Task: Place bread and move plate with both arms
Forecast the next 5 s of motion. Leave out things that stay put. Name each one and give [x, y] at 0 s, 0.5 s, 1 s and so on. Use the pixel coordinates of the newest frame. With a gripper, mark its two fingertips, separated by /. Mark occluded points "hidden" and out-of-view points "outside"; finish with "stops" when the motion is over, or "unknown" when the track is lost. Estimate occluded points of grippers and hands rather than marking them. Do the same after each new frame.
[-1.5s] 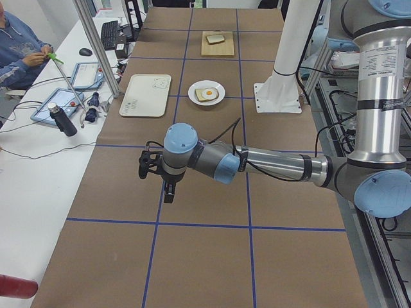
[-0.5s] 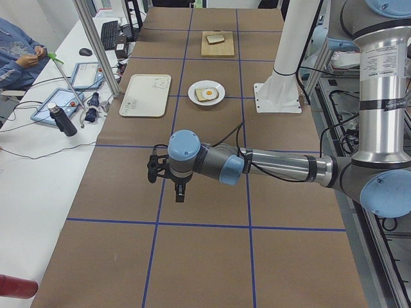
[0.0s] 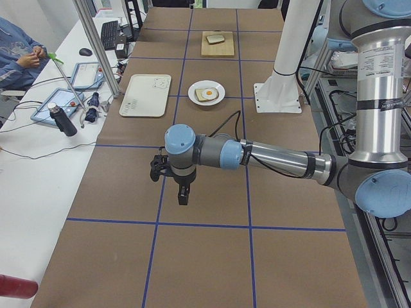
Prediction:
plain bread slice: [215, 39] [215, 39] [215, 39] [215, 39] [215, 39] [215, 39] [215, 39] [215, 39] [211, 40] [205, 42] [206, 56]
robot's left gripper: [185, 201]/[189, 180] [191, 192]/[194, 170] [189, 189]/[192, 168] [184, 192]/[188, 170] stops
robot's right gripper: [193, 11]/[190, 6] [195, 14]/[192, 10] [201, 22]/[198, 18] [207, 32]/[205, 28] [211, 38]/[210, 35] [211, 39]/[210, 36] [211, 40]/[210, 38] [210, 39]/[210, 39] [209, 37]/[209, 37] [201, 35]/[201, 35] [198, 52]/[199, 52]

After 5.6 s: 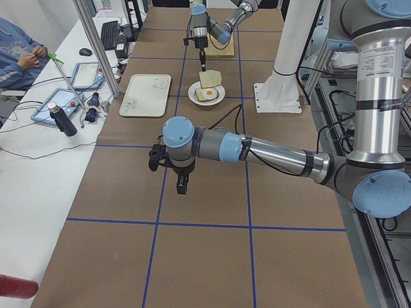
plain bread slice: [210, 79] [209, 85] [208, 89] [207, 90] [207, 90] hidden hidden hidden hidden [207, 90] [207, 90]
robot's left gripper: [184, 190]/[187, 168] [184, 190]/[188, 168] [184, 190]/[188, 168] [184, 190]/[188, 169] [184, 190]/[187, 168] [184, 181]/[185, 160] [188, 153]/[188, 134] [195, 119]/[193, 103] [209, 107]/[204, 92] [215, 105]/[210, 91] [215, 107]/[211, 94]
robot's right gripper: [204, 73]/[204, 73] [203, 80]/[203, 80] [201, 85]/[201, 85] [200, 84]/[200, 84] [200, 84]/[200, 84] [198, 82]/[197, 80] [189, 64]/[189, 61] [184, 49]/[184, 45] [184, 41]/[183, 37] stops

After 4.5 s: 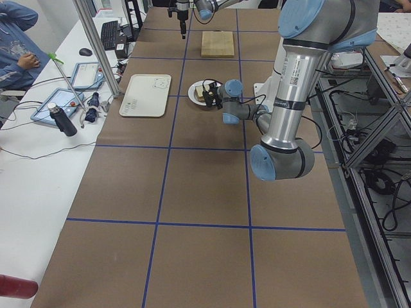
plain bread slice: [207, 90] [207, 90] [207, 90] [207, 90] [207, 90] [206, 89] [202, 88] [184, 85] [166, 82] [152, 80] [149, 84]
white round plate: [206, 93] [206, 93] [206, 93] [206, 93] [206, 92] [206, 92] [202, 91] [185, 88] [167, 86] [153, 85] [150, 89]
bread slice with fried egg: [207, 94] [207, 94] [207, 94] [207, 94] [207, 94] [206, 93] [202, 92] [184, 89] [167, 87] [153, 86] [150, 89]
robot's left gripper: [215, 105]/[210, 91] [215, 107]/[211, 94] [215, 107]/[211, 95] [215, 105]/[211, 95] [215, 105]/[212, 97] [214, 103]/[213, 99] [215, 98]/[214, 97] [207, 90]/[207, 89] [181, 86]/[181, 86] [161, 91]/[161, 90] [158, 95]/[157, 94]

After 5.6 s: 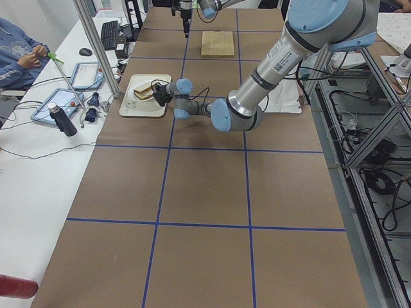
robot's left gripper: [158, 95]/[157, 94] [168, 95]/[163, 88] [177, 97]/[172, 88] [172, 119]/[169, 103] [142, 150]/[144, 134] [129, 167]/[136, 153] [148, 180]/[158, 163] [162, 190]/[172, 172] [165, 192]/[173, 174] [166, 190]/[174, 170] [166, 188]/[173, 169]
robot's right gripper: [187, 39]/[186, 35] [187, 39]/[186, 35] [185, 35]/[184, 31] [181, 22]/[181, 17] [182, 20]/[183, 14] [183, 18]/[183, 12] [187, 13]/[186, 7] [191, 15]/[192, 9] [195, 15]/[195, 9] stops

